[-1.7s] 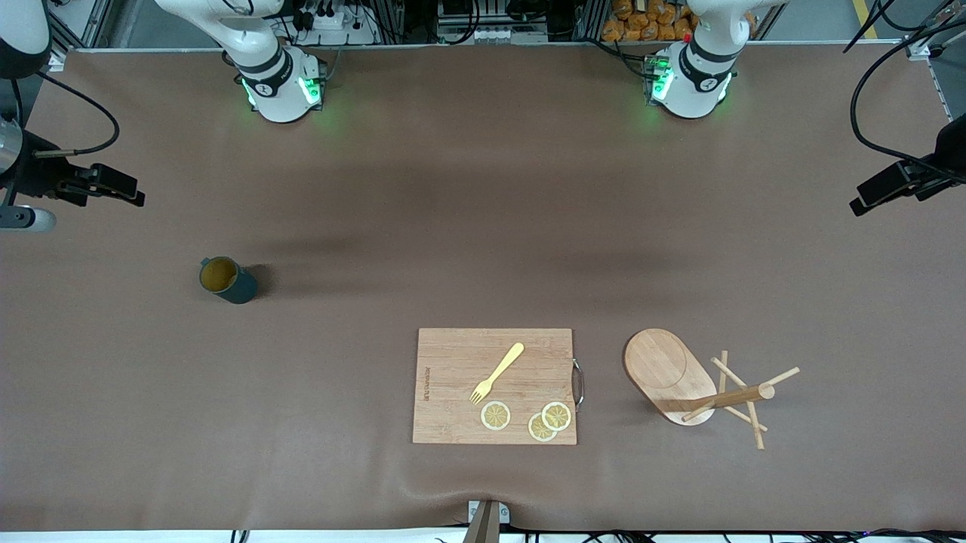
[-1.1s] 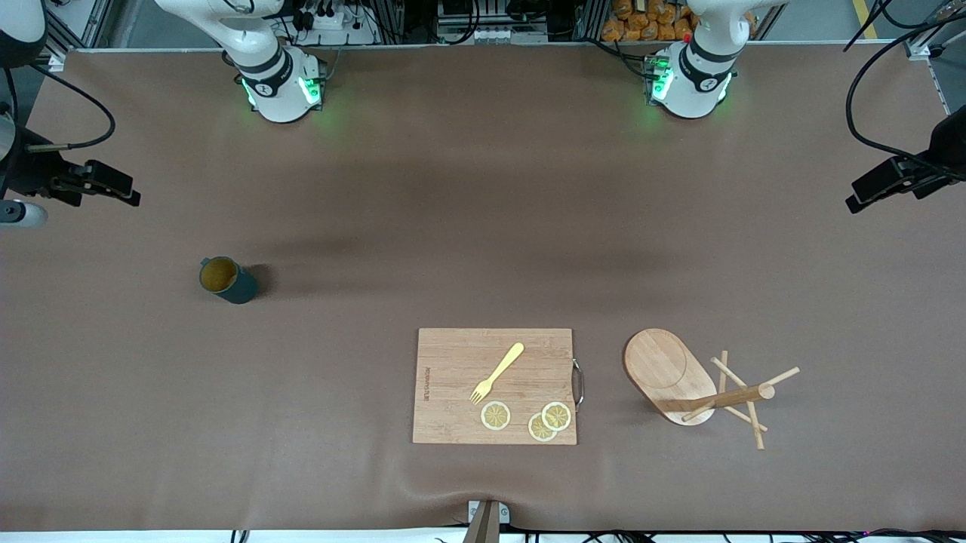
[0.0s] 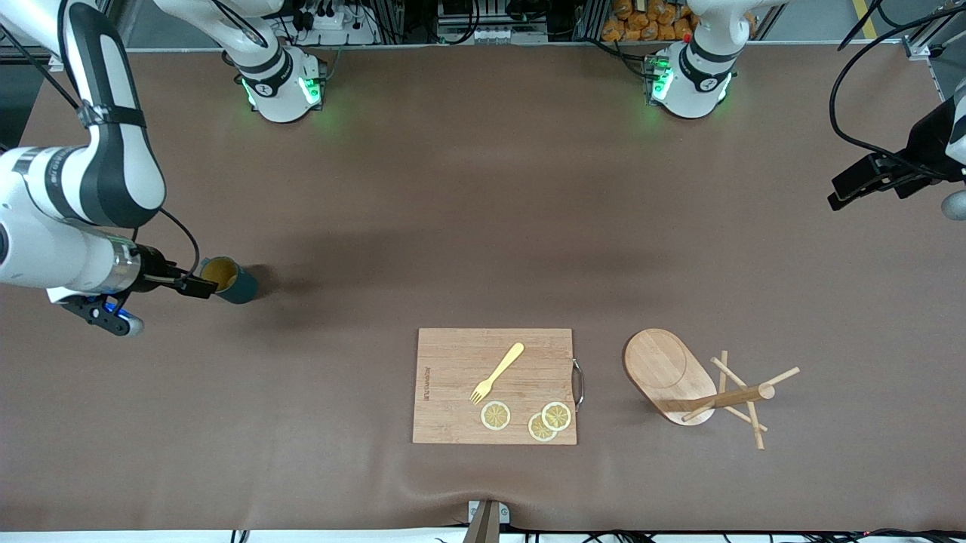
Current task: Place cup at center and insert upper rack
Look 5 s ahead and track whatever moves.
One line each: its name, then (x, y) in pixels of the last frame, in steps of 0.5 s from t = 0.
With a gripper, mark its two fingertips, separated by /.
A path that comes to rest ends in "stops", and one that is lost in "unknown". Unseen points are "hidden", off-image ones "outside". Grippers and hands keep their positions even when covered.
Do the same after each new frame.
dark teal mug: (228, 279) (228, 279) (228, 279) (228, 281) (227, 284) (228, 281) (275, 254) (378, 221) (450, 208) hidden hidden
robot's right gripper: (173, 268)/(212, 287) (192, 275)/(226, 297) (207, 275)/(238, 298) (220, 280)/(242, 297) (231, 289)/(233, 290) (235, 290)/(236, 291) (274, 261)/(276, 262) (406, 209)/(408, 211) (479, 212)/(480, 213) (504, 223)/(505, 224) (512, 221)/(514, 223)

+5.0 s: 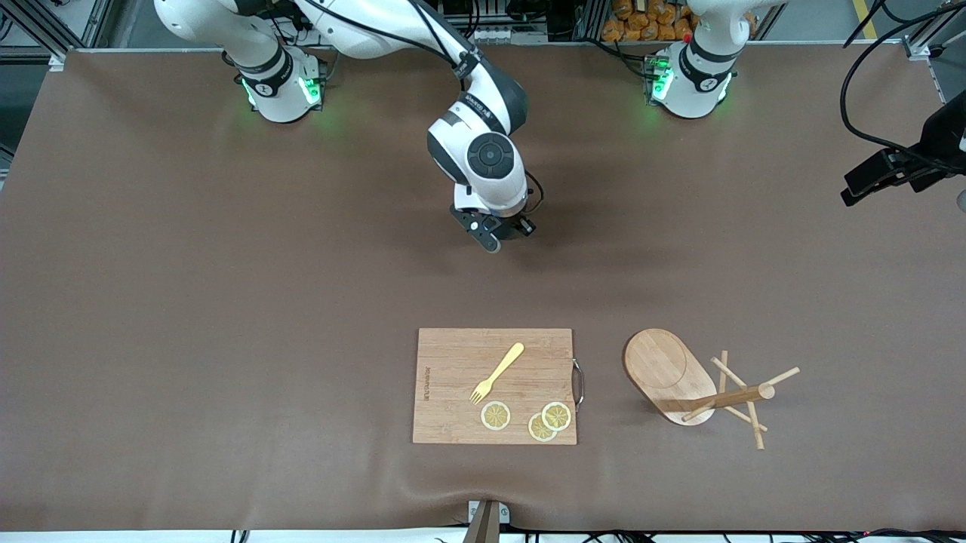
robot's left gripper: (847, 201)/(909, 188) (846, 200)/(909, 187) (845, 200)/(907, 187) (844, 200)/(907, 187) (788, 197)/(848, 182) (681, 199)/(736, 179) (558, 231)/(609, 209) (486, 224)/(529, 199) (460, 224)/(496, 198) (448, 210)/(478, 182) (451, 213)/(474, 183)
robot's right gripper: (512, 221)/(514, 223) (515, 216)/(517, 217) (509, 209)/(524, 222) (470, 218)/(506, 240) (320, 240)/(367, 255) (187, 209)/(241, 211) (71, 187)/(133, 179) (89, 179)/(151, 172) (81, 176)/(144, 171) (86, 176)/(150, 171) (77, 193)/(139, 189)

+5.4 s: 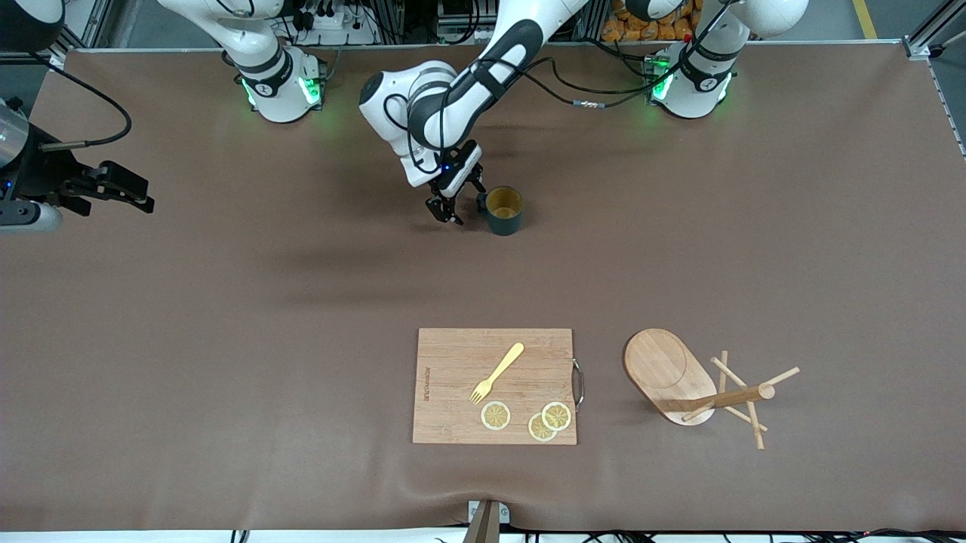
dark teal mug: (503, 210) (503, 210) (503, 210) (503, 210) (503, 214) (503, 222) (509, 222) (538, 225) (576, 240) (623, 259) (657, 274)
robot's left gripper: (461, 221)/(481, 191) (468, 220)/(485, 190) (475, 218)/(484, 196) (481, 213)/(486, 201) (482, 213)/(485, 206) (479, 221)/(483, 214) (477, 220)/(481, 211) (505, 219)/(510, 210) (539, 229)/(543, 219) (597, 245)/(601, 235) (624, 258)/(629, 247)
robot's right gripper: (91, 210)/(149, 207) (84, 208)/(142, 207) (52, 200)/(109, 203) (39, 196)/(95, 200) (35, 197)/(92, 201) (33, 196)/(90, 201) (20, 191)/(76, 197) (37, 199)/(95, 202) (58, 201)/(116, 201) (59, 204)/(117, 204) (65, 206)/(124, 205)

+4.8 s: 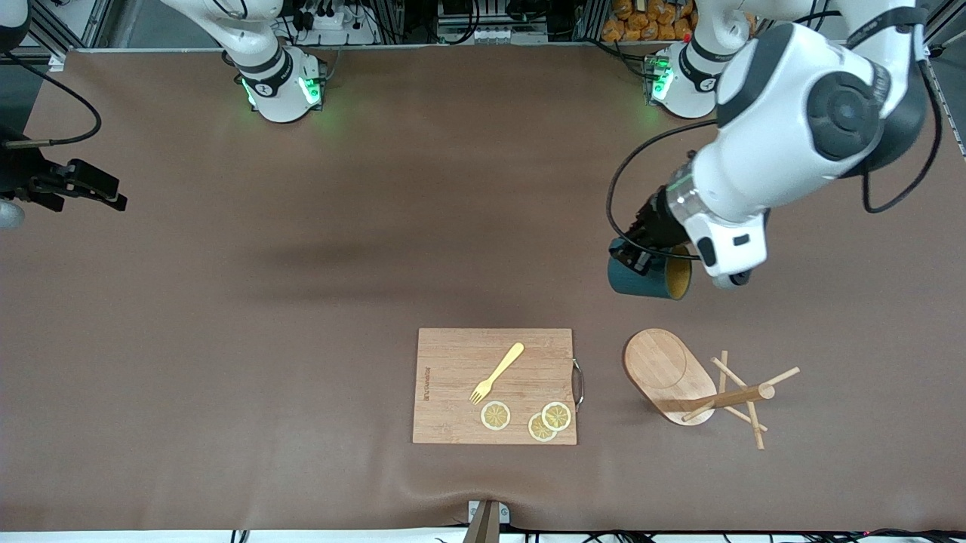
dark teal mug: (649, 270) (667, 278) (701, 281) (708, 291) (715, 302) (717, 314) (711, 324) (705, 335) (699, 342) (698, 342) (707, 345)
robot's left gripper: (615, 255)/(620, 244) (641, 259)/(646, 248) (682, 257)/(688, 248) (689, 262)/(693, 254) (715, 275)/(717, 267) (714, 287)/(713, 278) (718, 306)/(716, 297) (714, 317)/(711, 309) (702, 318)/(699, 309) (699, 317)/(697, 309) (716, 322)/(713, 314)

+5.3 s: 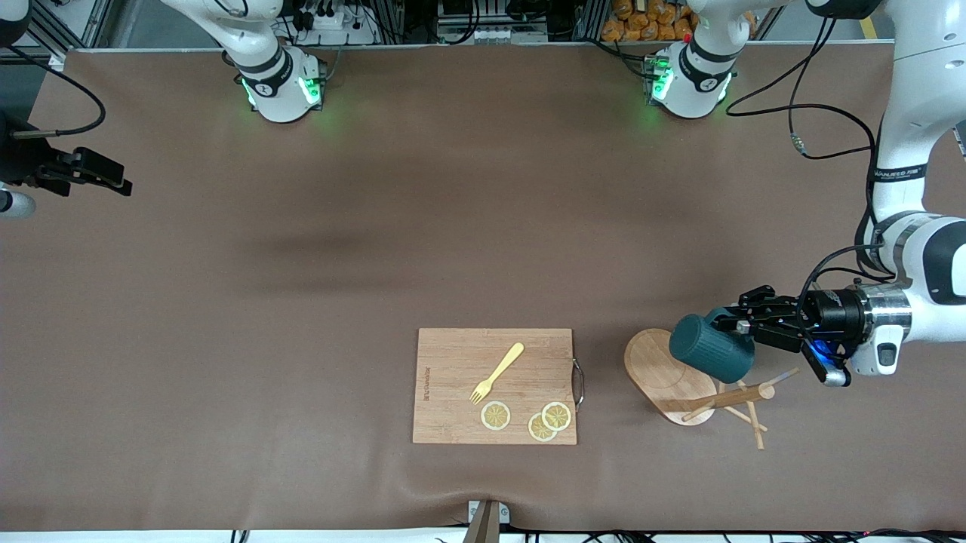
dark teal mug: (712, 347) (711, 353) (712, 357) (713, 359) (713, 362) (714, 366) stops
robot's left gripper: (719, 324)/(715, 315) (721, 331)/(717, 322) (718, 336)/(713, 328) (725, 339)/(720, 331) (725, 343)/(719, 335) (727, 349)/(718, 336) (781, 378)/(747, 333) (832, 380)/(788, 330) (906, 360)/(849, 311) (915, 318)/(865, 275) (855, 289)/(835, 252)

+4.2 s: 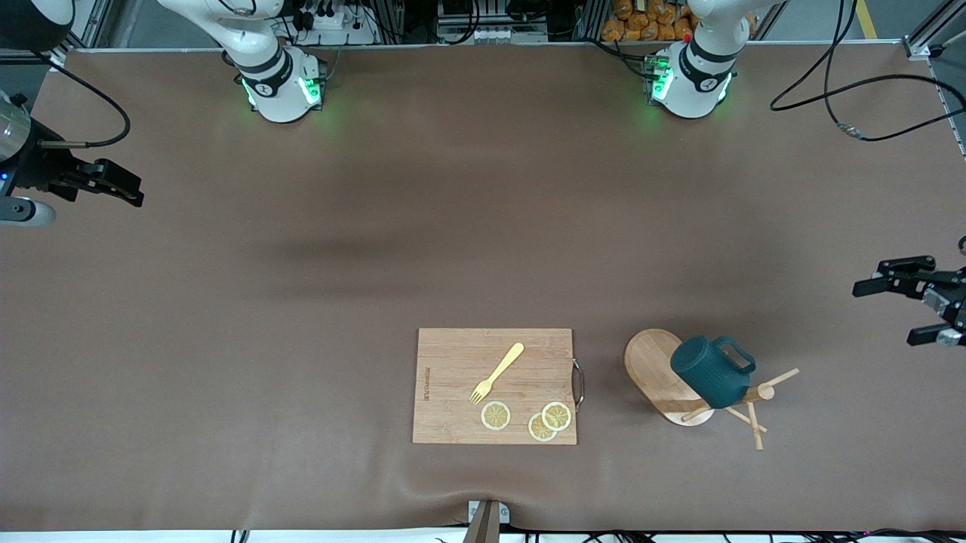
robot's left gripper: (910, 340)/(857, 294) (893, 307)/(856, 266) (817, 276)/(815, 243) (753, 268)/(784, 243) (730, 262)/(778, 243) (762, 268)/(816, 253) (810, 261)/(869, 246) (852, 238)/(915, 218) (859, 217)/(920, 196) (854, 207)/(915, 186) (851, 206)/(912, 186)
robot's right gripper: (77, 196)/(138, 201) (78, 188)/(139, 193) (73, 187)/(134, 193) (57, 185)/(113, 190) stops

